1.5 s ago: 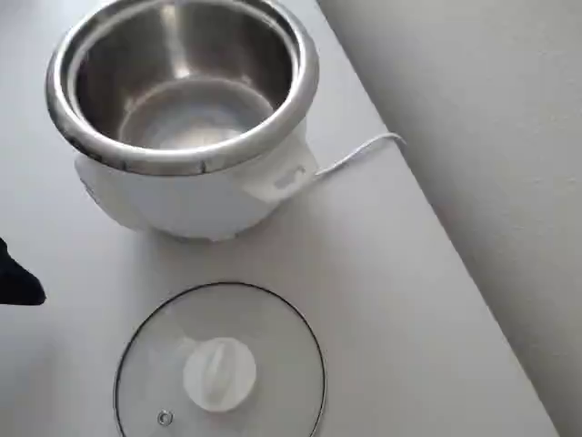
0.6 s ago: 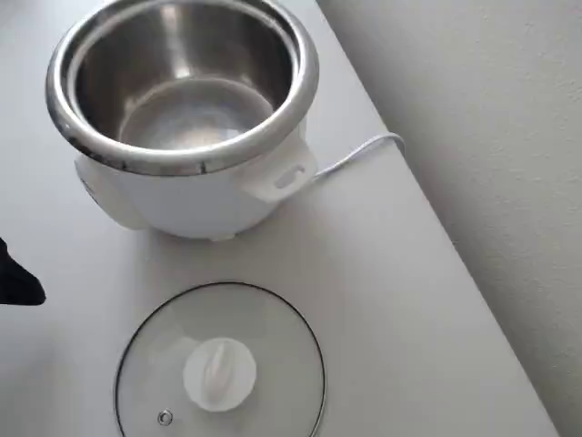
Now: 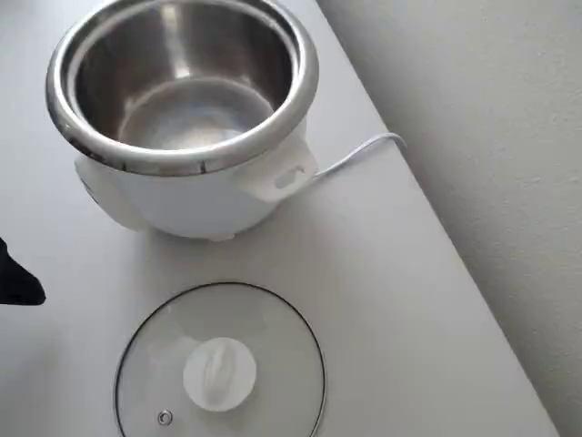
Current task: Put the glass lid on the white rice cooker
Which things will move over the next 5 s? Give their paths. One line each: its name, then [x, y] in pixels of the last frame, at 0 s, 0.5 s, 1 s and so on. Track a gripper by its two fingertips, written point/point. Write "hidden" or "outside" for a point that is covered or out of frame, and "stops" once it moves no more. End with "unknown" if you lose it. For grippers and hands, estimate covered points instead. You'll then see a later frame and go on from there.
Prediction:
glass lid with white knob: [220, 386] [220, 386] [220, 386] [220, 386] [220, 386] [220, 386] [223, 388] [222, 374] [211, 330] [199, 285] [178, 148]
black robot gripper: [44, 295]/[42, 300] [68, 289]/[62, 301] [92, 283]/[82, 301] [116, 278]/[102, 301] [171, 313]/[156, 331] [226, 348]/[210, 361] [256, 372]/[243, 380] [244, 354]/[238, 358] [226, 294]/[220, 298] [207, 233]/[202, 239] [188, 84]/[182, 91]

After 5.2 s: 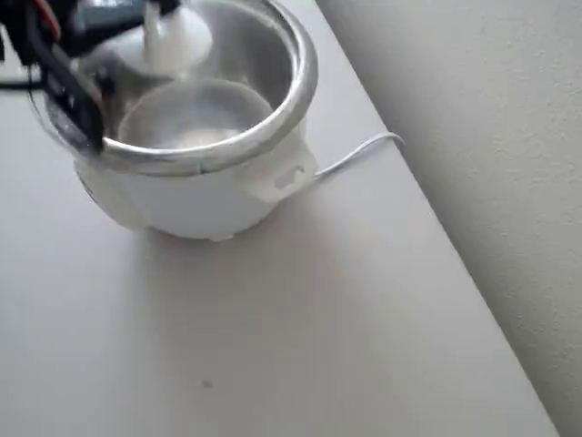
glass lid with white knob: [166, 68] [158, 56] [149, 44] [151, 47] [157, 56] [153, 50] [149, 44] [171, 59] [182, 68] stops
black robot gripper: [179, 1]/[173, 9] [170, 1]/[165, 5] [162, 0]/[158, 2] [163, 0]/[160, 2] [169, 0]/[167, 3] [161, 0]/[159, 2] [154, 0]/[151, 0] [178, 1]/[179, 7] [179, 6]/[180, 26] [159, 15]/[158, 52] [72, 97]/[77, 125]

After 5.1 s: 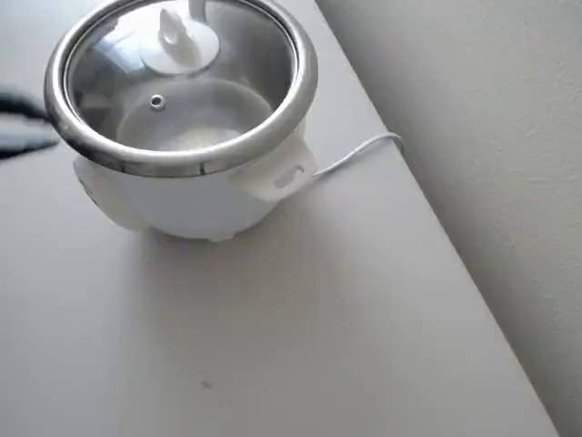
black robot gripper: [51, 117]/[58, 142] [45, 193]/[47, 206] [43, 242]/[41, 248] [45, 252]/[43, 258] [47, 262]/[45, 267] stops

